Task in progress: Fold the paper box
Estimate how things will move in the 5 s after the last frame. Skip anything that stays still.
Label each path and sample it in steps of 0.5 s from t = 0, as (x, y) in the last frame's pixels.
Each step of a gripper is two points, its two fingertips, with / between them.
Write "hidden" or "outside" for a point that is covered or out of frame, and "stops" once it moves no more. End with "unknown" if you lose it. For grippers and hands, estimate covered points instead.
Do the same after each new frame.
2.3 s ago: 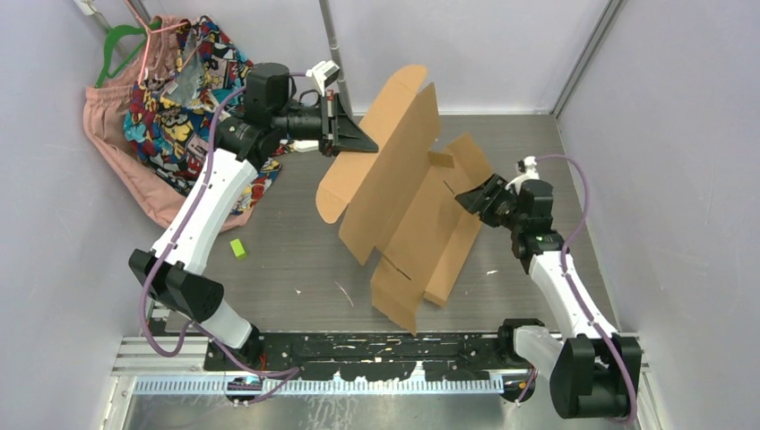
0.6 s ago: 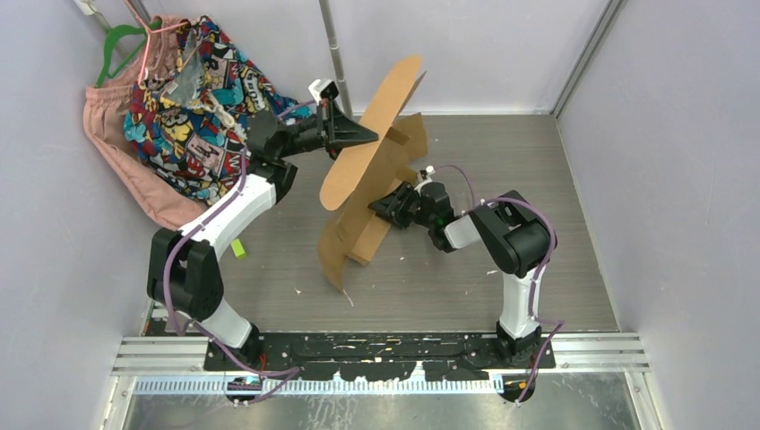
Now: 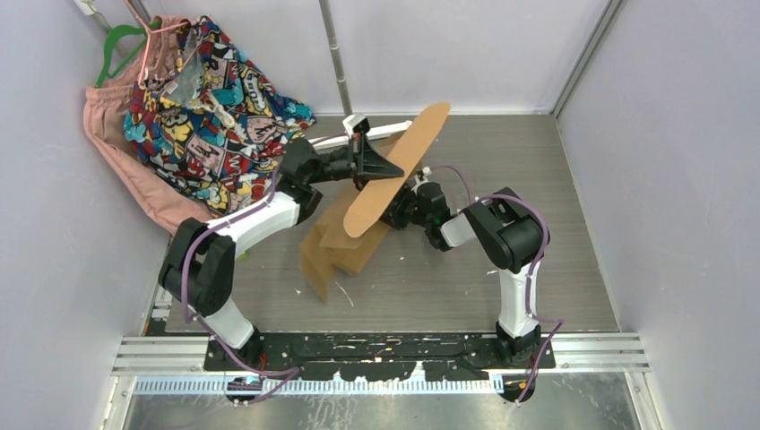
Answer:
brown cardboard box: (370, 202) (381, 211) (385, 217) (387, 217) (384, 217) (389, 220) (392, 223) stops
robot's left gripper: (405, 173)/(405, 172) (424, 202)/(424, 201) (429, 218)/(429, 217) (432, 217)/(432, 216) (426, 217)/(426, 217) (431, 225)/(431, 224) (434, 232)/(435, 232) (438, 237)/(438, 237) stops
robot's right gripper: (367, 207)/(374, 214) (372, 216)/(379, 223) (383, 220)/(390, 227) (368, 210)/(373, 216) (383, 215)/(388, 222) (415, 207)/(420, 215) (451, 163)/(453, 172) (444, 152)/(445, 162) (423, 152)/(423, 160) (423, 169)/(424, 176) (424, 173)/(426, 179)

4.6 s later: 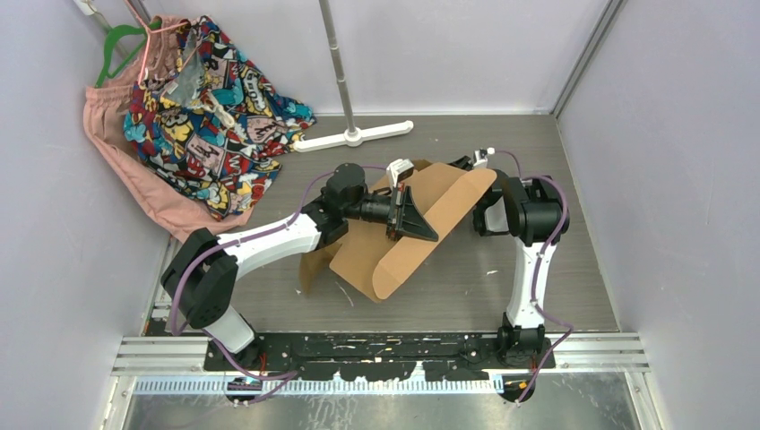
brown cardboard box: (393, 228) (393, 229) (393, 229) (393, 229) (393, 230) (390, 234) (384, 235) (358, 220) (353, 219) stops
robot's left gripper: (439, 238)/(439, 238) (439, 237)/(439, 237) (439, 238)/(439, 237) (439, 236)/(439, 236) (439, 237)/(439, 236) (438, 241)/(438, 240) (428, 239)/(428, 238) (396, 211)/(396, 210) stops
robot's right gripper: (423, 169)/(424, 176) (424, 178)/(426, 183) (425, 188)/(431, 193) (423, 192)/(433, 196) (415, 198)/(428, 197) (400, 198)/(414, 193) (390, 198)/(404, 192) (383, 194)/(395, 189) (382, 173)/(391, 172) (389, 140)/(394, 146) (377, 158)/(379, 163)

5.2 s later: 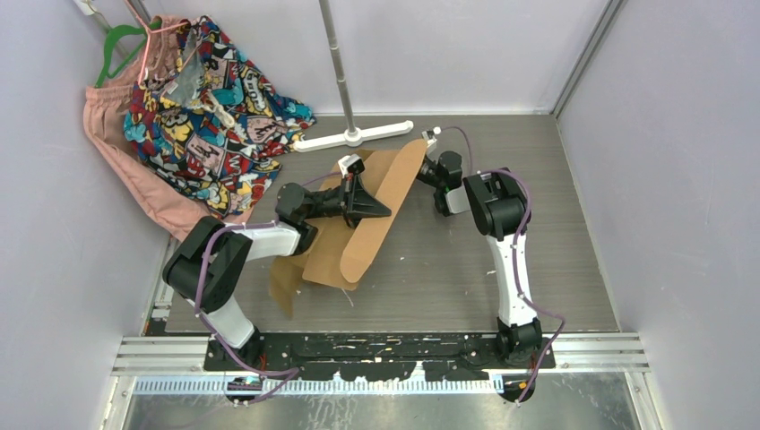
brown cardboard box: (352, 220) (352, 220) (352, 220) (352, 220) (354, 219) (354, 217) (353, 216) (349, 211) (332, 209) (333, 216) (343, 226)
robot's left gripper: (392, 213)/(392, 212) (392, 213)/(392, 212) (392, 213)/(392, 212) (392, 213)/(392, 212) (393, 211)/(392, 210) (394, 210)/(393, 208) (394, 207)/(393, 206) (395, 195)/(394, 193) (379, 173)/(378, 170) (360, 159)/(358, 156) (350, 162)/(349, 159)
robot's right gripper: (376, 165)/(378, 169) (371, 178)/(374, 182) (367, 182)/(372, 182) (359, 187)/(365, 184) (352, 184)/(359, 178) (346, 185)/(349, 181) (345, 183)/(347, 180) (344, 184)/(348, 181) (343, 187)/(347, 185) (363, 207)/(369, 207) (390, 221)/(398, 220)

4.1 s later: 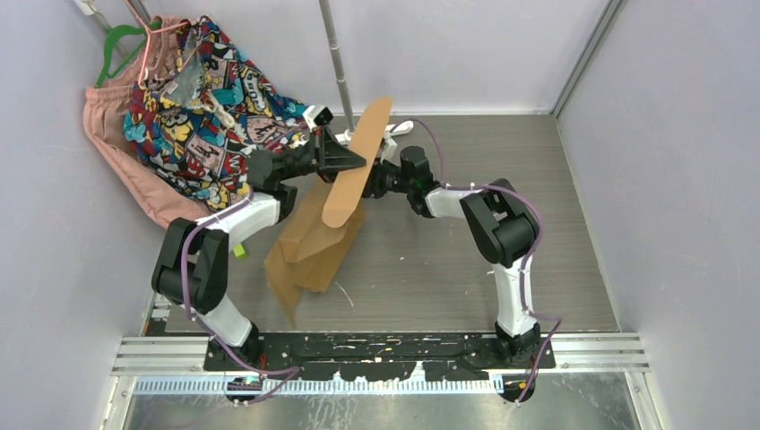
brown cardboard box: (327, 209) (336, 219) (345, 228) (353, 237) (352, 238) (352, 237) (356, 228) (376, 197) (379, 196) stops
robot's left gripper: (369, 163)/(367, 160) (360, 160)/(358, 158) (338, 162)/(337, 159) (331, 172)/(329, 170) (324, 172)/(323, 170) (324, 173)/(323, 170) (319, 160)/(316, 155) (310, 139)/(306, 134) stops
robot's right gripper: (345, 190)/(349, 189) (373, 214)/(380, 213) (397, 223)/(405, 222) (412, 227)/(419, 226) (410, 228)/(420, 225) (411, 227)/(420, 224) (421, 227)/(429, 224) (434, 228)/(443, 225) (436, 229)/(451, 225) (431, 228)/(447, 224) (442, 230)/(447, 229)

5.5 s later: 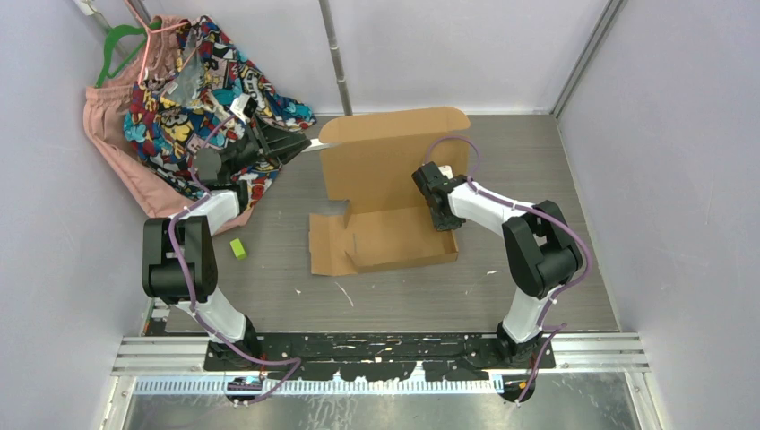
brown cardboard box: (391, 190) (394, 188) (396, 186) (397, 185) (398, 180) (401, 171) stops
robot's left gripper: (310, 140)/(306, 135) (310, 140)/(306, 136) (310, 140)/(306, 136) (310, 140)/(306, 136) (310, 140)/(306, 136) (310, 140)/(306, 135) (309, 140)/(306, 135) (310, 142)/(306, 137) (310, 145)/(306, 140) (314, 160)/(307, 149) (304, 157)/(306, 139)
robot's right gripper: (451, 228)/(455, 227) (453, 227)/(457, 226) (453, 226)/(465, 225) (449, 211)/(464, 210) (448, 208)/(457, 208) (450, 204)/(456, 204) (449, 211)/(466, 210) (450, 229)/(464, 229) (449, 239)/(453, 239) (432, 234)/(464, 233) (442, 203)/(475, 209)

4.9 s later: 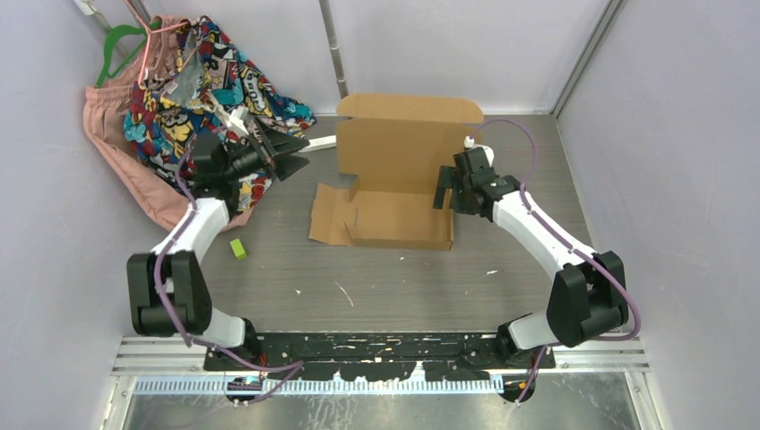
robot's left gripper: (308, 160)/(307, 141) (298, 197)/(311, 176) (297, 210)/(310, 192) (308, 213)/(310, 208) (306, 215)/(312, 204) (300, 210)/(303, 206) (299, 218)/(300, 216) (318, 211)/(321, 207) (329, 211)/(332, 207) (335, 207)/(338, 202) (342, 199)/(347, 194)
robot's right gripper: (441, 204)/(474, 210) (442, 213)/(464, 217) (448, 220)/(453, 221) (446, 214)/(451, 214) stops

